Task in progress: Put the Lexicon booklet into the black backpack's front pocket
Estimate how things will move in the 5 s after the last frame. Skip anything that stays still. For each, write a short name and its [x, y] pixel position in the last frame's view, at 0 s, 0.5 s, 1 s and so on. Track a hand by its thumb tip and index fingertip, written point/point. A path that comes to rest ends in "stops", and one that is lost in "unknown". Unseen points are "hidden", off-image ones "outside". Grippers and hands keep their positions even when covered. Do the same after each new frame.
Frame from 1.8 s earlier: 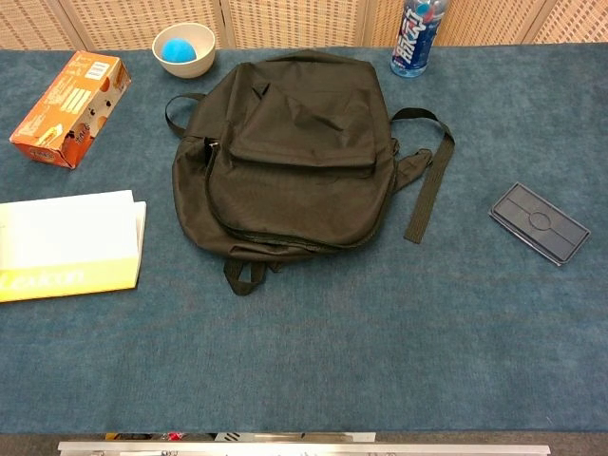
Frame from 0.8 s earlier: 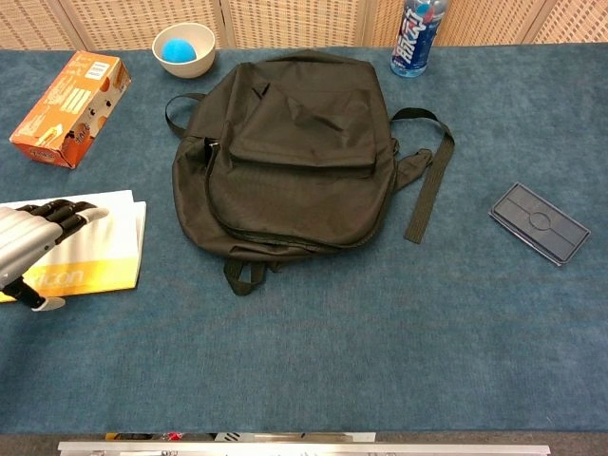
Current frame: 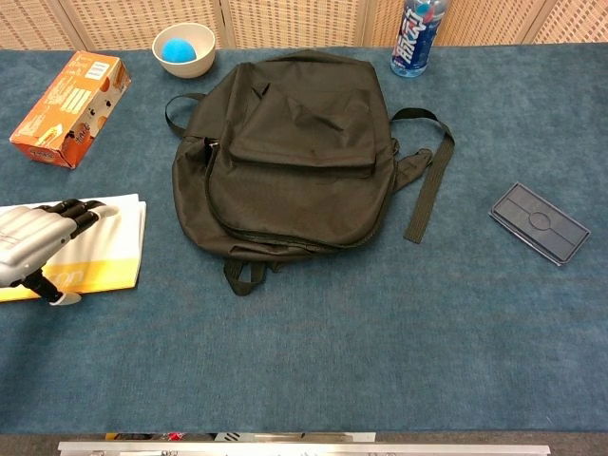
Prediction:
white and yellow Lexicon booklet: [66, 248] [67, 249] [67, 249] [67, 247] [66, 232] [57, 209] [45, 187] [43, 181] [61, 175] [76, 169] [85, 164]
left robot hand: [78, 298]/[115, 210] [80, 299]/[113, 213] [81, 298]/[117, 212] [84, 296]/[119, 210] [88, 271]/[117, 198] [78, 237]/[96, 191] [58, 209]/[65, 192] [49, 188]/[51, 174] [45, 168]/[46, 150] [47, 166]/[46, 146] [48, 171]/[48, 154]
right robot hand: outside outside outside outside outside outside outside outside outside [521, 173]/[507, 44] [410, 209]/[372, 113]

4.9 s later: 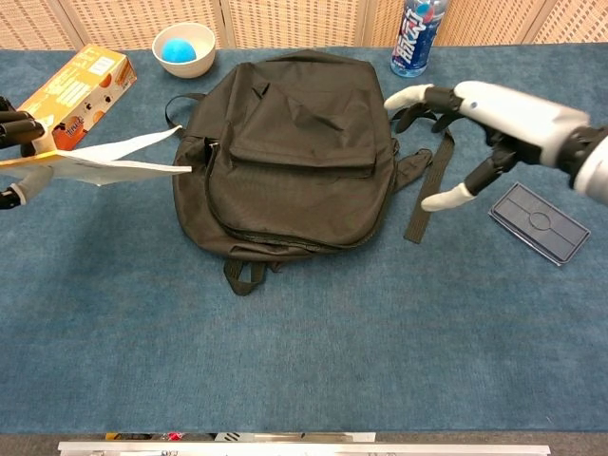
white and yellow Lexicon booklet: [85, 162] [85, 170] [84, 170] [81, 168] [84, 168] [98, 167] [150, 166] [218, 156] [263, 154] [272, 147] [266, 135]
black backpack: [287, 157] [287, 157] [287, 157] [287, 157] [287, 157] [285, 158] [283, 154] [280, 141] [280, 136] [279, 134] [278, 131]
left robot hand: [48, 171]/[48, 154] [47, 173]/[46, 154] [47, 174]/[45, 156] [43, 173]/[40, 154] [47, 171]/[43, 153] [59, 169]/[57, 150] [110, 167]/[110, 148] [177, 155]/[180, 134] [231, 149]/[234, 129] [241, 150]/[244, 133] [233, 151]/[235, 134]
right robot hand: [425, 204]/[387, 105] [353, 230]/[314, 148] [322, 246]/[285, 173] [317, 239]/[286, 180] [315, 200]/[294, 175] [314, 139]/[303, 123] [305, 67]/[298, 49] [296, 35]/[295, 14] [290, 27]/[291, 6] [283, 21]/[285, 2] [282, 16]/[284, 0]

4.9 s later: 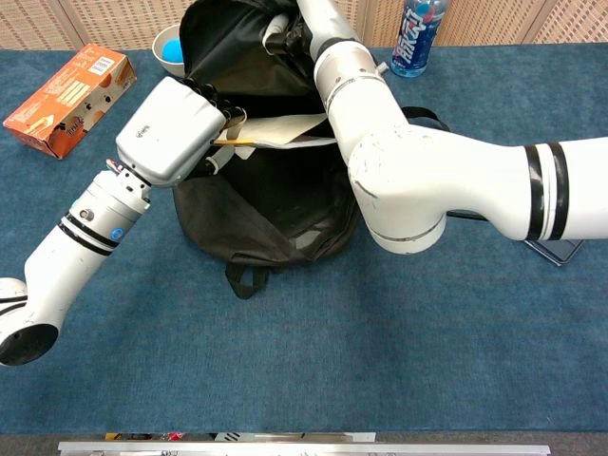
white and yellow Lexicon booklet: [268, 134] [259, 139] [272, 141] [275, 142] [279, 145] [284, 147] [280, 151] [274, 160] stops
black backpack: [278, 132] [276, 128] [275, 127] [274, 127] [273, 127] [276, 126] [278, 127] [280, 128] [282, 134] [285, 151] [287, 154]
left robot hand: [233, 148]/[235, 132] [232, 164]/[237, 142] [254, 169]/[265, 139] [260, 173]/[276, 144] [275, 178]/[294, 152] [282, 175]/[303, 145] [263, 176]/[286, 134] [224, 186]/[243, 123] [172, 189]/[188, 115] [109, 180]/[124, 98] [81, 176]/[91, 90]
right robot hand: [282, 17]/[284, 0] [283, 13]/[285, 0] [278, 16]/[279, 0] [277, 16]/[278, 0] [275, 16]/[275, 0] [277, 15]/[278, 0] [281, 17]/[282, 0] [288, 17]/[289, 0] [291, 37]/[290, 8] [277, 105]/[278, 46] [272, 159]/[268, 75]

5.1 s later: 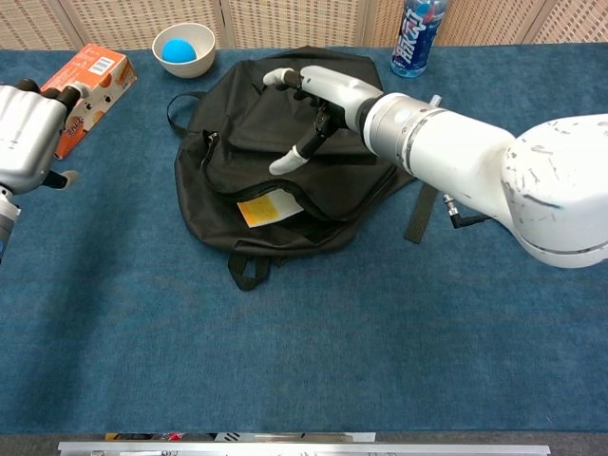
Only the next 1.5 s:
left robot hand: [77, 176]/[85, 89] [64, 167]/[70, 79] [44, 165]/[43, 76] [24, 170]/[20, 83]
right robot hand: [272, 169]/[266, 80] [299, 142]/[294, 42] [425, 116]/[421, 24] [541, 117]/[533, 44]

